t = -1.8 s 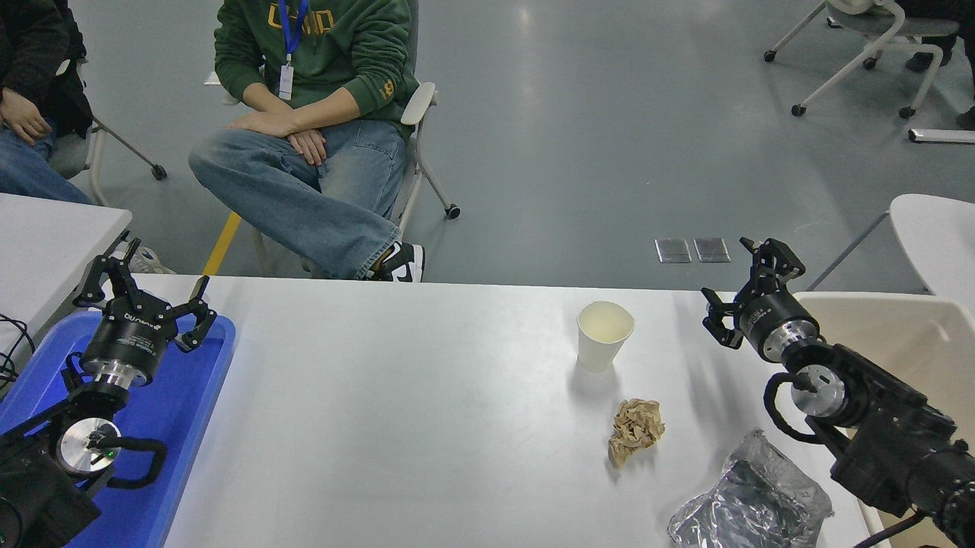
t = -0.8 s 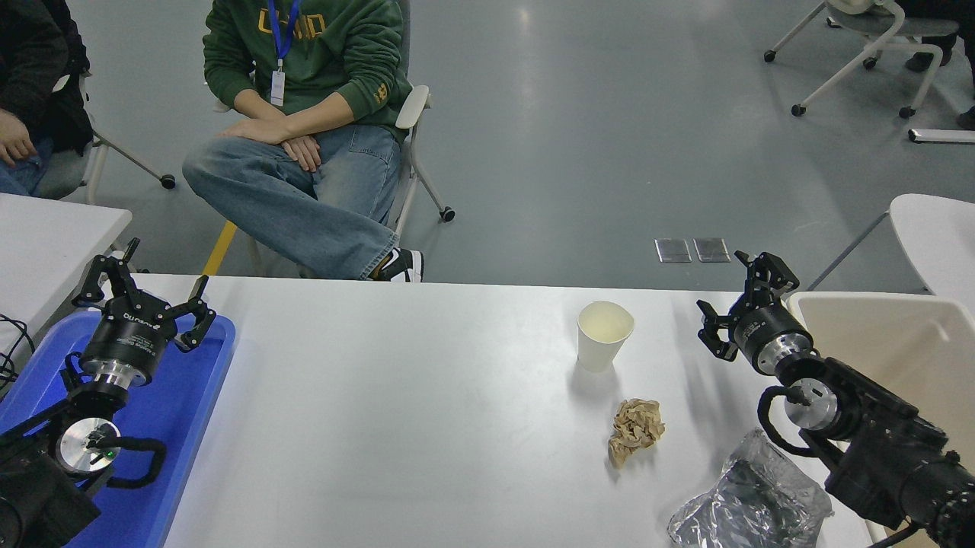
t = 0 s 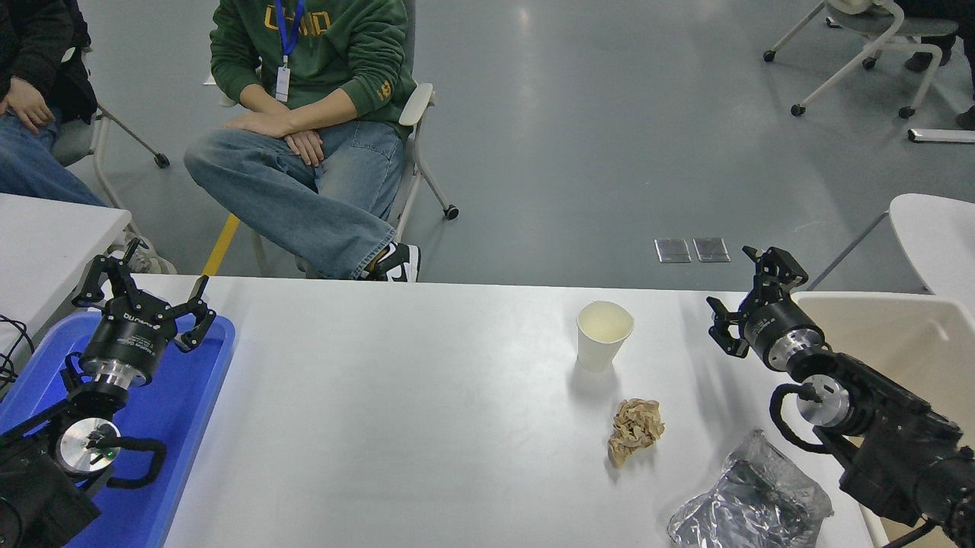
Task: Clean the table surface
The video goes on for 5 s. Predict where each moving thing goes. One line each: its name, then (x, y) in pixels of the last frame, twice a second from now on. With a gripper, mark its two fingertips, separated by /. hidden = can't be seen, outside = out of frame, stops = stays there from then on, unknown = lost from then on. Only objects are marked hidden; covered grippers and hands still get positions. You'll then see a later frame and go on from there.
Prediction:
white paper cup: (603, 335) (603, 335) (603, 335) (603, 335) (603, 335) (603, 335) (601, 336) (598, 342) (599, 336) (631, 316) (687, 286)
robot's right gripper: (748, 247)/(714, 293) (711, 252)/(706, 303) (630, 314)/(664, 342) (595, 312)/(642, 333) (594, 315)/(643, 336) (595, 324)/(641, 342) (607, 337)/(625, 343) (611, 342)/(611, 342) (607, 339)/(607, 339) (644, 321)/(644, 321) (703, 291)/(703, 291)

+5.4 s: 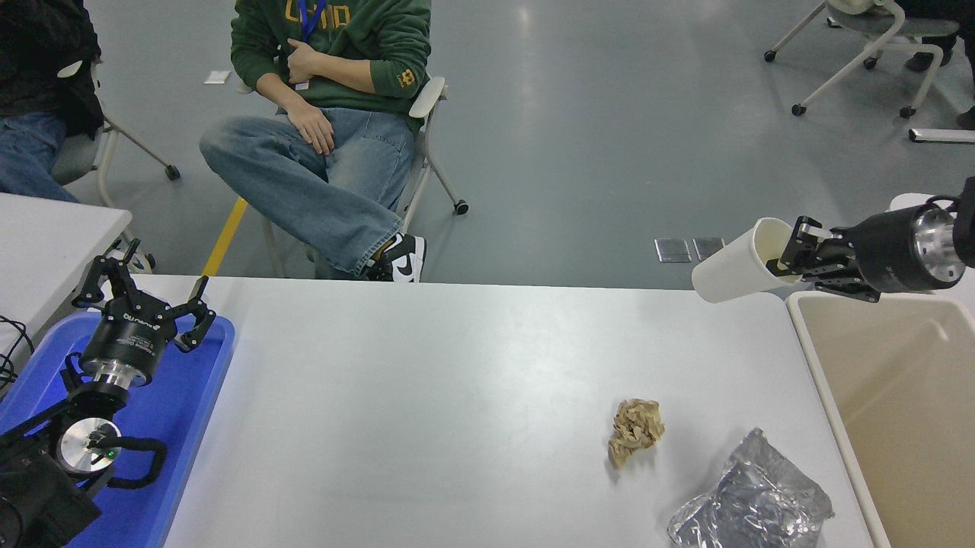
white paper cup: (745, 260) (778, 250) (831, 236) (906, 255) (939, 312) (960, 368) (930, 391) (922, 396) (894, 429) hidden hidden
robot's right gripper: (759, 268)/(759, 268) (796, 256)/(796, 256) (844, 244)/(844, 244) (929, 264)/(929, 264) outside outside (943, 397)/(943, 397) (929, 393)/(943, 411) (926, 370)/(962, 429) (925, 369)/(959, 428) (901, 332)/(918, 392)

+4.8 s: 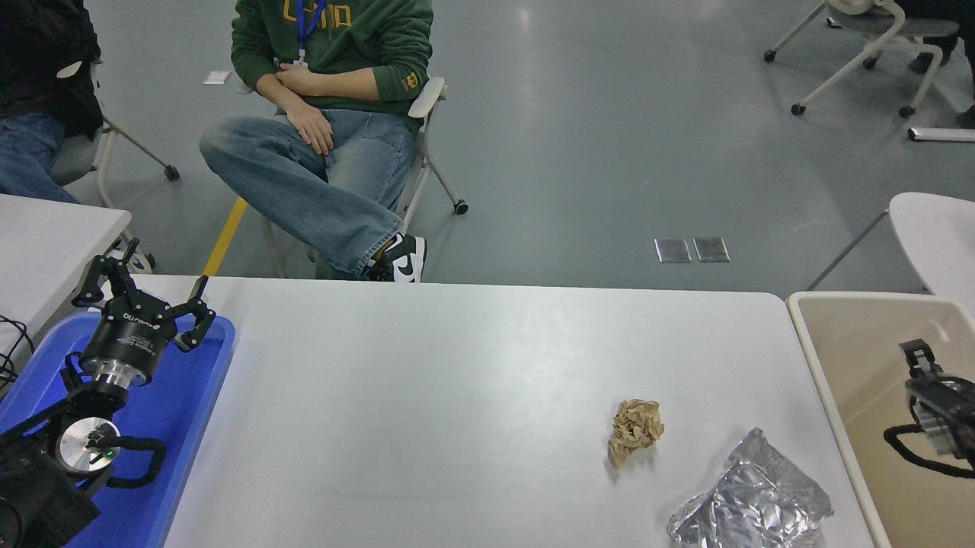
robot's right gripper: (918, 357)/(946, 416) (841, 281)/(844, 340) (732, 240)/(716, 296) (676, 243)/(651, 296) (667, 245)/(640, 297) (668, 244)/(641, 297) (680, 264)/(669, 318) (675, 290)/(691, 339) (661, 340)/(699, 376) (664, 381)/(712, 409) (714, 426)/(769, 451)

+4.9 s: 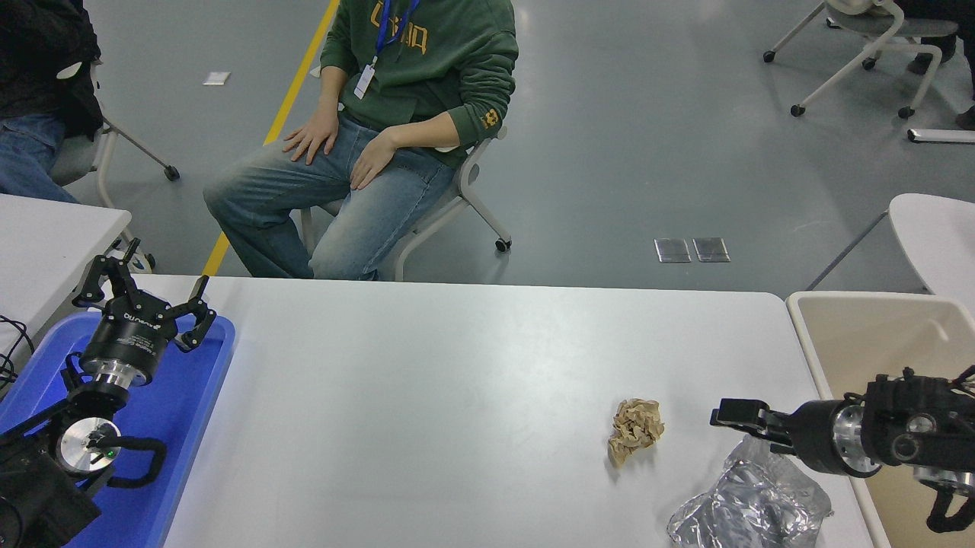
silver foil bag: (753, 502) (753, 502) (753, 502) (753, 502) (753, 502) (750, 504) (755, 501) (774, 494) (808, 486) (860, 468) (908, 452)
robot's right gripper: (708, 417)/(761, 442) (718, 451)/(775, 477) (691, 467)/(748, 497) (679, 463)/(734, 494) (678, 469)/(730, 496) (685, 479)/(704, 487) (700, 485)/(700, 485) (718, 475)/(718, 475) (757, 451)/(757, 451) (803, 424)/(803, 424) (850, 394)/(850, 394)

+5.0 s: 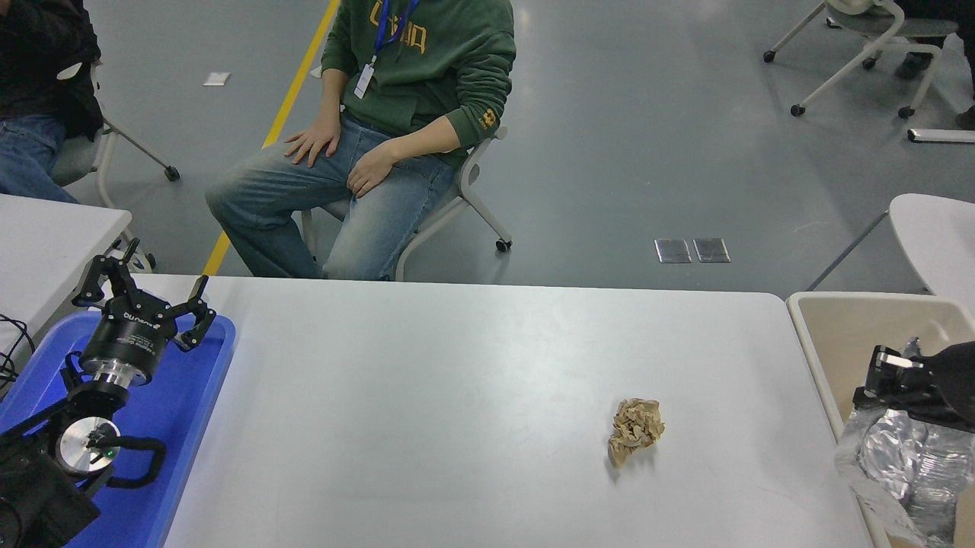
silver foil bag: (908, 452) (923, 445) (928, 443) (944, 433) (960, 414) hidden (967, 390) (947, 429) (934, 438) (916, 440) hidden
robot's right gripper: (849, 395)/(849, 395) (868, 383)/(868, 383) (875, 382)/(875, 382) (890, 377)/(890, 377) (938, 346)/(938, 346) outside outside (950, 364)/(950, 364) (933, 379)/(933, 379) (891, 372)/(933, 402) (886, 351)/(937, 398)

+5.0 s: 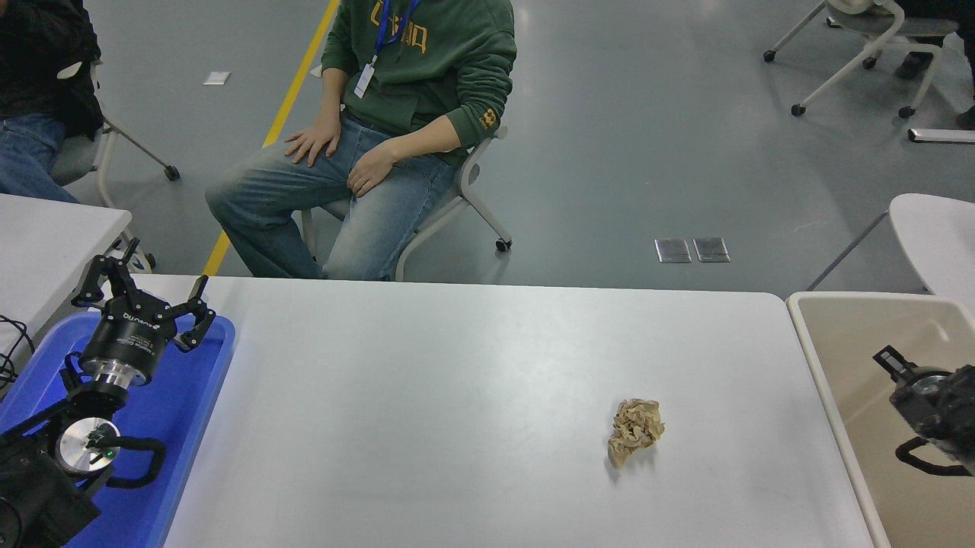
robot's right gripper: (886, 351)/(937, 398) (879, 323)/(913, 376) (780, 252)/(784, 308) (692, 234)/(672, 290) (674, 239)/(645, 292) (669, 248)/(642, 300) (663, 292)/(671, 343) (668, 372)/(707, 407) (641, 407)/(688, 438) (613, 409)/(658, 441) (604, 405)/(649, 437)

